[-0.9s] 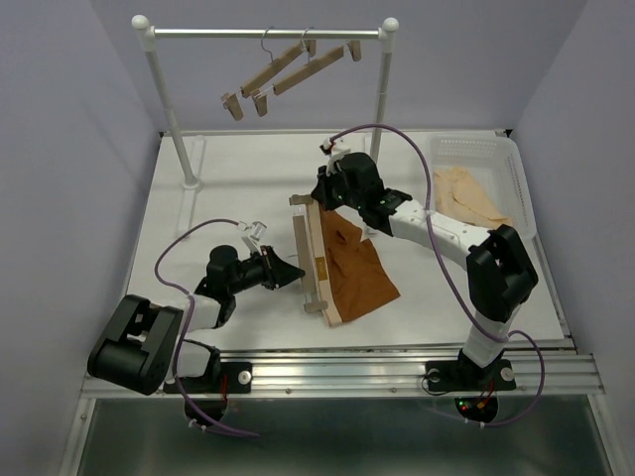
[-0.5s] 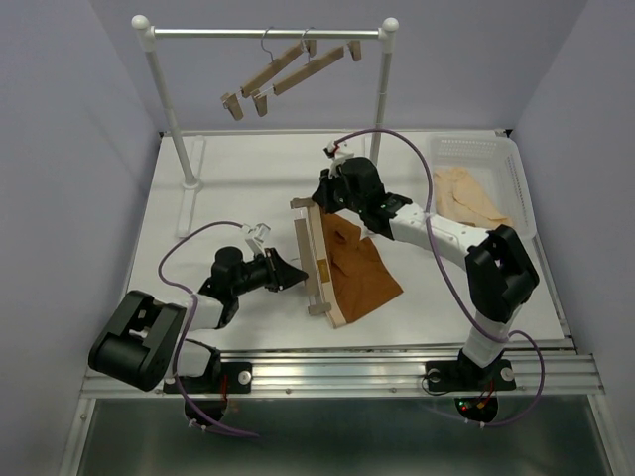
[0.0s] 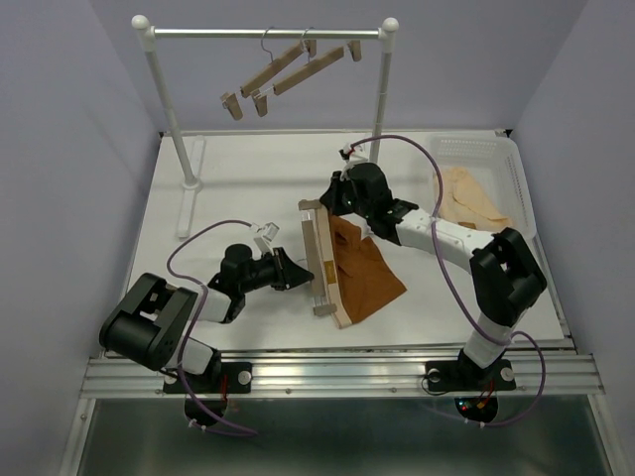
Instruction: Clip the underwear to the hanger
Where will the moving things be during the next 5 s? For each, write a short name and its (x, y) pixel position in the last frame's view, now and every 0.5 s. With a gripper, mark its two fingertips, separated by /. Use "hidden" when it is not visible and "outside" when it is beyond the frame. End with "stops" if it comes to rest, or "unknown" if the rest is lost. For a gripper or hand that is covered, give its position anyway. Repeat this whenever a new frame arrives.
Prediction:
brown underwear: (357, 271) (368, 272) (373, 268) (353, 246) (344, 240) (343, 240) (345, 241) (341, 239) (343, 248) (333, 224) (340, 165)
wooden clip hanger: (315, 259) (326, 265) (332, 262) (318, 246) (311, 244) (310, 245) (311, 246) (306, 241) (310, 248) (327, 194) (342, 126)
robot's left gripper: (311, 273)/(313, 274) (318, 270)/(323, 271) (327, 269)/(327, 269) (319, 257)/(319, 257) (306, 255)/(306, 255) (308, 251)/(308, 251) (310, 253)/(310, 253) (308, 250)/(308, 250) (300, 231)/(324, 215) (269, 189)/(297, 171) (227, 207)/(255, 185)
robot's right gripper: (319, 200)/(319, 200) (317, 206)/(317, 206) (320, 203)/(320, 203) (321, 212)/(350, 205) (316, 281)/(338, 252) (326, 292)/(344, 262) (317, 276)/(331, 256) (322, 262)/(326, 256) (325, 266)/(327, 265) (342, 215)/(344, 214) (347, 145)/(350, 144)

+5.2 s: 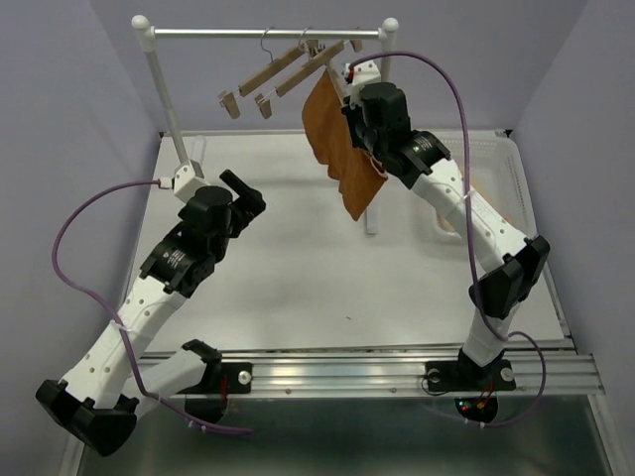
brown underwear: (343, 142) (367, 127) (361, 135) (354, 142) (360, 153) (385, 169) (362, 121) (350, 103) (348, 106) (352, 113) (364, 134)
wooden clip hanger: (347, 99) (362, 81) (359, 92) (355, 103) (362, 114) (382, 122) (365, 74) (349, 59) (350, 61) (353, 64) (359, 75)
robot's left gripper: (230, 215)/(258, 193) (231, 218)/(259, 196) (233, 220)/(261, 198) (235, 221)/(263, 200) (234, 223)/(263, 202) (232, 223)/(260, 201) (234, 227)/(262, 205) (231, 228)/(258, 206) (227, 232)/(254, 209) (226, 235)/(252, 212) (230, 234)/(258, 213)
robot's right gripper: (355, 119)/(358, 119) (367, 97)/(370, 96) (373, 104)/(376, 103) (373, 116)/(376, 116) (355, 120)/(357, 119) (384, 144)/(387, 144) (370, 92)/(373, 92) (353, 74)/(356, 73) (352, 79)/(355, 78) (338, 94)/(367, 90) (375, 108)/(415, 104)

